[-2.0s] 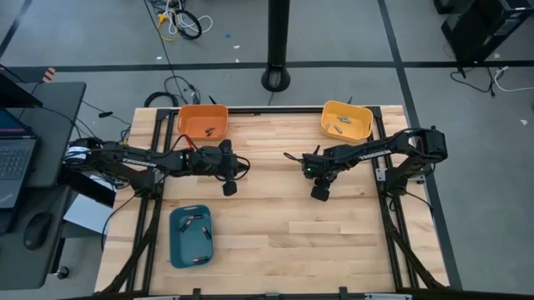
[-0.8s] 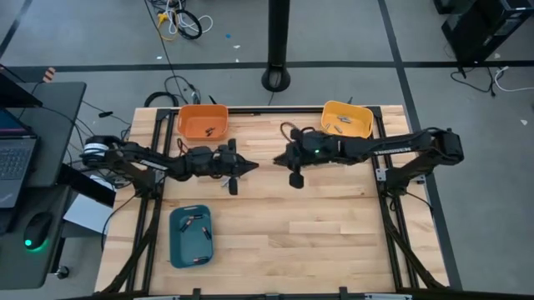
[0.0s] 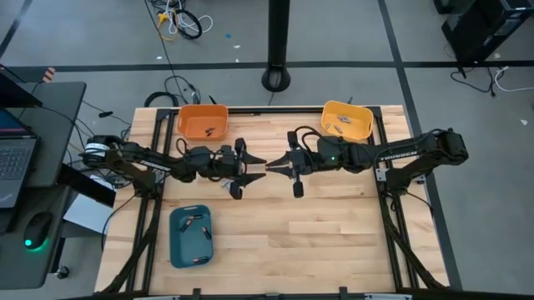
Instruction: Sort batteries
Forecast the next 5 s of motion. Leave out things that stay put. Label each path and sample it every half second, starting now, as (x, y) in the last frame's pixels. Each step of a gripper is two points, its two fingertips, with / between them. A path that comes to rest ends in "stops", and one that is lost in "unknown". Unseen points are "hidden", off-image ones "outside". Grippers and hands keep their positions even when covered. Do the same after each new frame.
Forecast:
black and copper battery: (267, 167) (267, 167) (268, 167) (270, 165) (271, 163) (247, 144) hidden hidden hidden hidden (198, 133)
robot's left gripper: (266, 161)/(266, 174) (274, 164)/(273, 177) (273, 167)/(273, 171) (273, 166)/(273, 168) (272, 162)/(272, 164) (237, 139)/(238, 140) (211, 130)/(212, 131) (204, 127)/(206, 128) (203, 126)/(206, 128) (213, 123)/(213, 123) (226, 165)/(227, 166)
robot's right gripper: (266, 168)/(266, 166) (266, 167)/(266, 165) (266, 168)/(266, 165) (266, 167)/(266, 164) (270, 158)/(271, 147) (280, 156)/(282, 145) (283, 160)/(285, 151) (284, 162)/(287, 153) (285, 163)/(287, 153) (285, 163)/(287, 154) (279, 168)/(281, 160)

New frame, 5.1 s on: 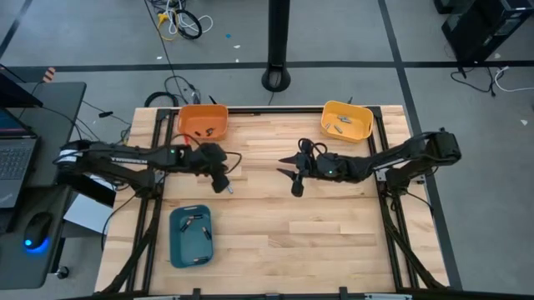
silver battery: hidden hidden hidden hidden hidden hidden hidden (265, 148) (277, 144) (285, 142) hidden
robot's left gripper: (228, 168)/(228, 169) (228, 174)/(231, 180) (226, 177)/(230, 183) (227, 179)/(228, 181) (235, 174)/(236, 175) (263, 152)/(263, 153) (270, 153)/(270, 154) (269, 153)/(269, 154) (269, 154)/(269, 154) (270, 159)/(270, 159) (259, 162)/(259, 162)
robot's right gripper: (277, 169)/(279, 161) (276, 169)/(278, 161) (276, 169)/(278, 161) (276, 169)/(278, 161) (276, 169)/(278, 161) (273, 170)/(274, 163) (268, 164)/(269, 156) (266, 164)/(267, 158) (266, 161)/(266, 161) (271, 157)/(272, 155) (295, 139)/(297, 136)

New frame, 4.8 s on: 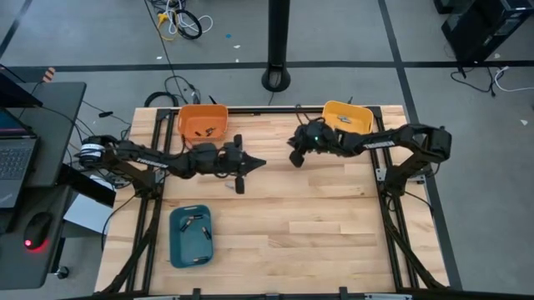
silver battery: hidden hidden hidden (317, 127) (317, 127) (317, 127) hidden hidden hidden (315, 149) hidden
robot's left gripper: (266, 161)/(266, 162) (256, 163)/(256, 164) (256, 164)/(256, 164) (256, 165)/(256, 166) stops
robot's right gripper: (286, 143)/(288, 140) (300, 137)/(303, 133) (306, 116)/(310, 112) (302, 120)/(305, 115) (309, 127)/(312, 122) (312, 129)/(316, 122) (314, 129)/(317, 123) (311, 132)/(313, 128) (311, 132)/(311, 132) (308, 143)/(309, 139) (310, 156)/(312, 151)

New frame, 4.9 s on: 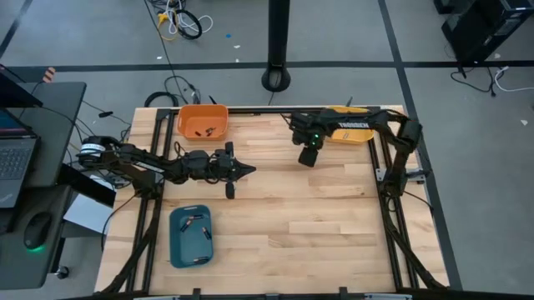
robot's left gripper: (256, 169)/(256, 169) (256, 169)/(256, 169) (256, 169)/(256, 169) (256, 169)/(256, 169) (256, 169)/(256, 169) (256, 169)/(256, 169) (256, 171)/(256, 171) (255, 180)/(255, 181) (235, 188)/(235, 188) (227, 183)/(226, 187) (228, 178)/(226, 186)
robot's right gripper: (308, 156)/(311, 150) (307, 157)/(310, 152) (306, 156)/(307, 154) (307, 158)/(307, 156) (305, 158)/(306, 156) (336, 132)/(338, 131) (344, 131)/(346, 130) (343, 129)/(347, 127) (329, 128)/(333, 125) (315, 139)/(318, 135) (312, 141)/(315, 137)

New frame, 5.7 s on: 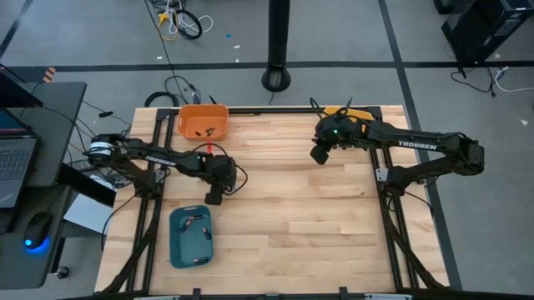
silver battery: hidden hidden hidden hidden hidden hidden hidden (274, 174) (282, 177) (293, 178) (296, 179)
robot's left gripper: (228, 182)/(226, 190) (231, 185)/(230, 186) (235, 186)/(235, 187) (239, 187)/(239, 187) (240, 168)/(240, 169) (242, 165)/(242, 165) (245, 167)/(246, 169) (255, 165)/(257, 170) (265, 170)/(265, 171) stops
robot's right gripper: (312, 141)/(314, 137) (309, 142)/(311, 138) (299, 153)/(300, 149) (297, 166)/(297, 162) (293, 167)/(293, 163) (293, 166)/(293, 162) (293, 166)/(293, 162) (291, 171)/(292, 167) (289, 185)/(292, 174) (291, 188)/(295, 171) (297, 185)/(301, 169)

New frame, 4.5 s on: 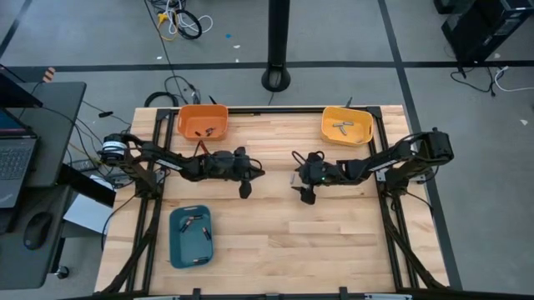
silver battery: (293, 178) (296, 179) (296, 179) (296, 179) (297, 176) (302, 165) hidden hidden hidden hidden hidden
robot's right gripper: (291, 188)/(295, 171) (297, 185)/(301, 169) (295, 187)/(299, 172) (292, 187)/(296, 173) (294, 185)/(296, 175) (297, 170)/(300, 161) (324, 131)/(331, 124) (336, 123)/(345, 118) (335, 128)/(344, 124) stops

